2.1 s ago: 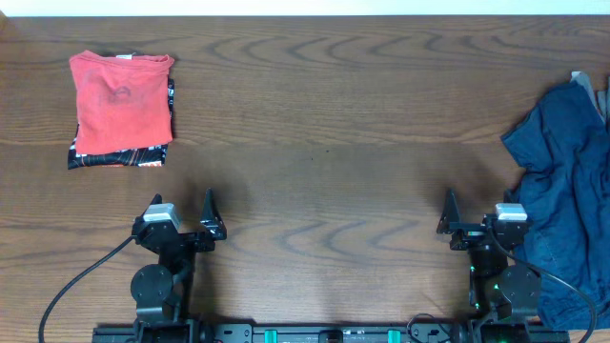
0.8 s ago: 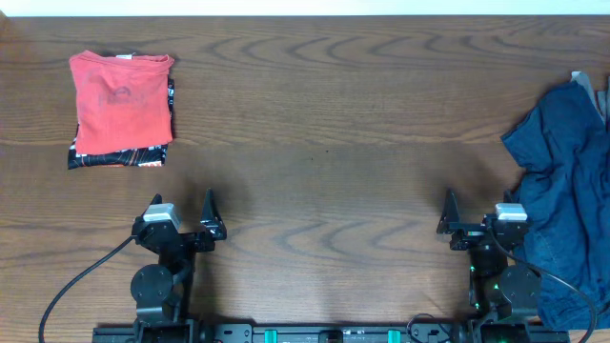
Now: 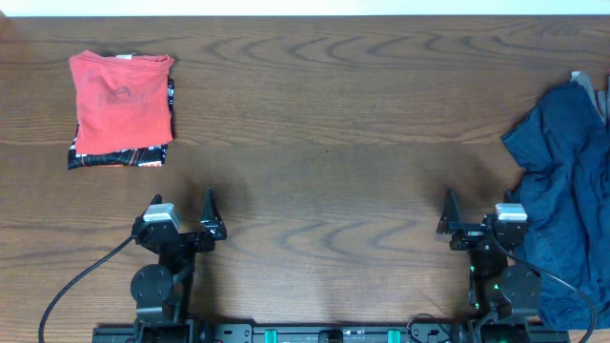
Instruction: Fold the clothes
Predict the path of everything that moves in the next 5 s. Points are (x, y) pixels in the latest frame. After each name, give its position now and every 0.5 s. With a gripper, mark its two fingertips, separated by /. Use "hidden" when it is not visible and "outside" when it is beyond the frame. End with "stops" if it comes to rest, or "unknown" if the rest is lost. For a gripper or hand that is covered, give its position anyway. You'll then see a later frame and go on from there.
navy blue shorts: (564, 152) (564, 152) (564, 152) (564, 152) (564, 152) (564, 152) (564, 152) (564, 152) (549, 147) (515, 142) (477, 138)
robot's left gripper: (162, 196)/(210, 191) (162, 196)/(210, 191) (162, 196)/(210, 191) (167, 202)/(213, 196) (162, 208)/(210, 198) (160, 199)/(210, 187) (160, 196)/(209, 185) (160, 192)/(209, 181) (160, 187)/(209, 177) (159, 185)/(209, 174) (162, 175)/(211, 165)
robot's right gripper: (450, 189)/(504, 190) (450, 189)/(504, 190) (450, 189)/(503, 190) (452, 191)/(504, 194) (451, 173)/(503, 177) (526, 196)/(552, 210) (521, 202)/(542, 212) (531, 205)/(531, 205) (599, 106)/(599, 106) (543, 69)/(543, 69) (399, 58)/(404, 56)

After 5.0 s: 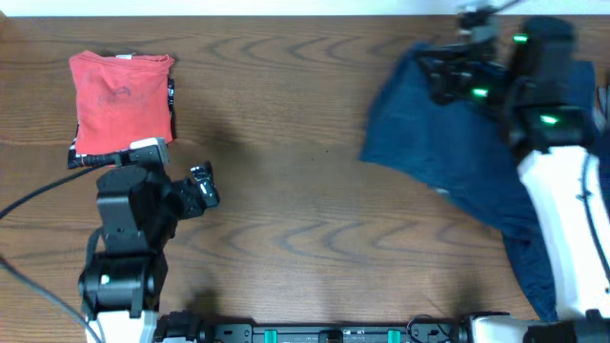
navy blue shorts: (479, 138) (451, 132) (451, 132) (450, 133) (412, 132) (327, 132) (287, 132) (287, 132) (287, 136) stops
robot's left gripper: (161, 175)/(210, 165) (205, 175)/(245, 166) (279, 169)/(314, 165) (334, 187)/(366, 184) (329, 183)/(330, 182) (188, 106)/(218, 83) (201, 231)/(238, 201) (228, 252)/(256, 218) (236, 232)/(238, 230) (230, 241)/(231, 240) (230, 240)/(230, 239)
robot's right gripper: (406, 56)/(409, 55) (439, 117)/(473, 123) (492, 142)/(543, 162) (495, 145)/(546, 165) (496, 147)/(548, 168) (495, 147)/(546, 168) (456, 152)/(501, 172) (396, 172)/(436, 186) (402, 189)/(426, 201) (415, 209)/(416, 209) (413, 220)/(430, 231)

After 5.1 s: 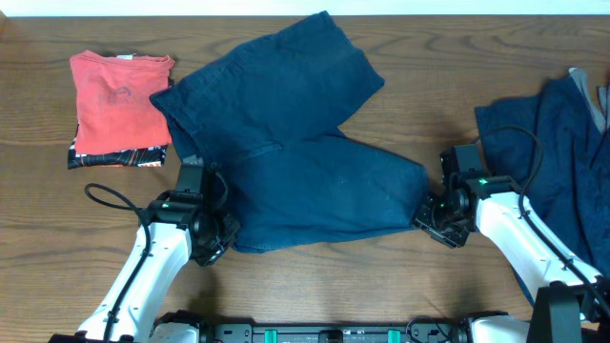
navy blue shorts: (288, 140) (288, 140) (292, 147) (326, 148) (351, 148) (340, 143) (327, 142) (325, 142) (324, 142) (324, 144) (329, 156)
robot's left gripper: (230, 240)/(230, 239) (229, 243)/(230, 242) (233, 249)/(234, 248) (265, 233)/(266, 233) (257, 198)/(258, 198) (234, 168)/(234, 166) (211, 151)/(215, 138) (197, 181)/(209, 152) (197, 185)/(218, 152) (233, 172)/(235, 171) (250, 162)/(251, 162)
robot's right gripper: (413, 223)/(432, 235) (407, 213)/(422, 226) (421, 221)/(421, 221) (496, 172)/(496, 172) (487, 111)/(487, 111) (430, 83)/(430, 83) (388, 60)/(403, 61) (387, 114)/(405, 115) (396, 133)/(422, 135) (400, 109)/(423, 109) (352, 157)/(357, 156)

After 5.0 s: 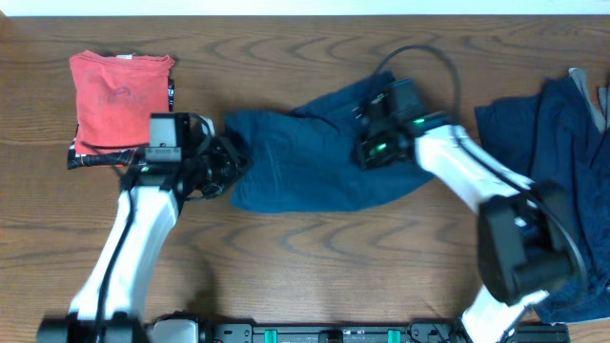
navy blue shorts: (329, 156) (295, 167) (309, 167) (328, 170) (334, 174) (333, 176) (334, 179) (341, 177) (350, 172) stops
robot's left gripper: (250, 162)/(251, 162) (247, 142)/(247, 141) (248, 143)/(249, 143) (294, 147)/(295, 147) (341, 137)/(354, 135) (285, 93)/(299, 89) (286, 137)/(302, 135) (285, 179)/(301, 176) (285, 174)/(321, 169) (290, 147)/(325, 146) (308, 149)/(341, 152)
robot's right gripper: (352, 157)/(357, 156) (268, 200)/(276, 195) (352, 153)/(362, 150) (388, 178)/(396, 176) (380, 181)/(390, 179) (395, 129)/(410, 128) (341, 201)/(354, 199) (368, 193)/(383, 191) (385, 158)/(404, 156) stops

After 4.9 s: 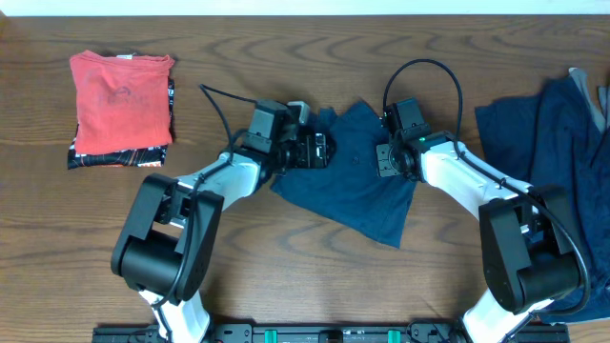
navy blue shorts: (350, 172) (353, 173) (264, 131) (147, 86) (125, 117) stops
robot's left gripper: (302, 147)/(336, 148) (324, 153)/(336, 155) (277, 111)/(278, 111) (100, 86)/(102, 85) (40, 150)/(63, 115) (119, 109)/(151, 86) (239, 186)/(280, 185) (194, 198)/(244, 196) (160, 213)/(216, 210) stops
robot's right gripper: (382, 160)/(405, 157) (383, 162)/(405, 159) (398, 129)/(431, 127) (415, 127)/(450, 126) (415, 130)/(450, 129) (404, 122)/(445, 120) (419, 126)/(466, 130) (441, 157)/(489, 168) (458, 187)/(509, 198) (452, 222)/(502, 236) (453, 207)/(506, 215)

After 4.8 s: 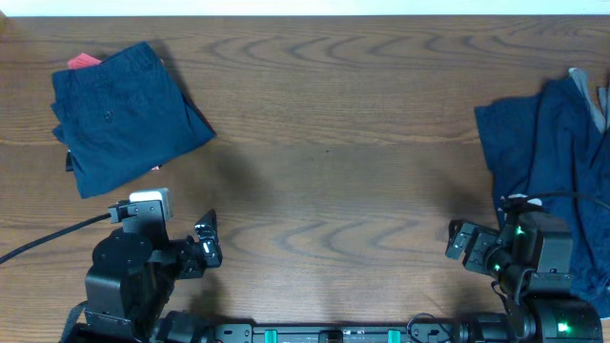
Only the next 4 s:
robot's left gripper: (157, 217)/(214, 213) (157, 217)/(214, 213) (158, 217)/(214, 213) (158, 217)/(214, 213) (158, 217)/(214, 213) (146, 232)/(200, 222) (152, 212)/(200, 201) (154, 200)/(200, 190) (154, 200)/(200, 190)
robot's right gripper: (453, 223)/(503, 237) (442, 199)/(495, 194) (430, 193)/(485, 183) stops

